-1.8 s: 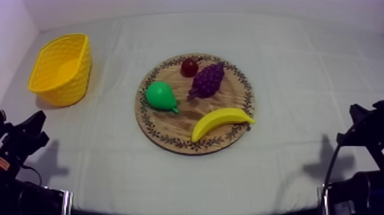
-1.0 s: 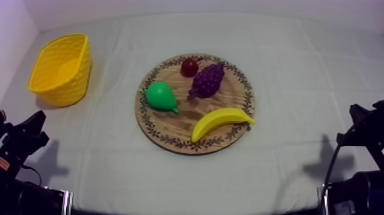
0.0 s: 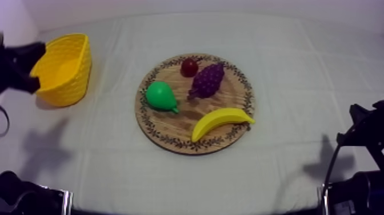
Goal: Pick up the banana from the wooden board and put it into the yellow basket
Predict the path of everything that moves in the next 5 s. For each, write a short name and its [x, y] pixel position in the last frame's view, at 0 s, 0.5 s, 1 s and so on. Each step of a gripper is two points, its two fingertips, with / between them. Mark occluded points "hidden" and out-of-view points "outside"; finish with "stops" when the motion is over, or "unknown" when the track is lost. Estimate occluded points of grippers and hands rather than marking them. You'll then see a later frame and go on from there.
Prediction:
robot's left gripper: [44, 51]/[45, 52] [111, 3]/[113, 5] [159, 30]/[160, 34] [175, 74]/[176, 78] [188, 103]/[189, 108] [188, 91]/[196, 114] [183, 88]/[194, 120] [196, 98]/[208, 126] [203, 105]/[219, 128] [204, 110]/[220, 130] [203, 116]/[218, 132]

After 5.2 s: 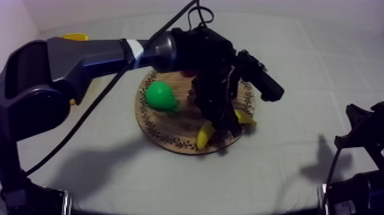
yellow toy banana: [224, 124] [226, 126] [223, 92] [145, 30] [75, 31] [59, 54] [63, 66] [65, 73] stops
robot's left gripper: [207, 114]/[220, 131] [204, 118]/[214, 131] [206, 93]/[217, 105] [128, 30]/[141, 38] [53, 39]/[65, 41] [44, 62]/[55, 62] [55, 72]/[66, 72] [58, 72]/[67, 72] [55, 53]/[55, 53] [29, 95]/[29, 95] [35, 116]/[35, 116]

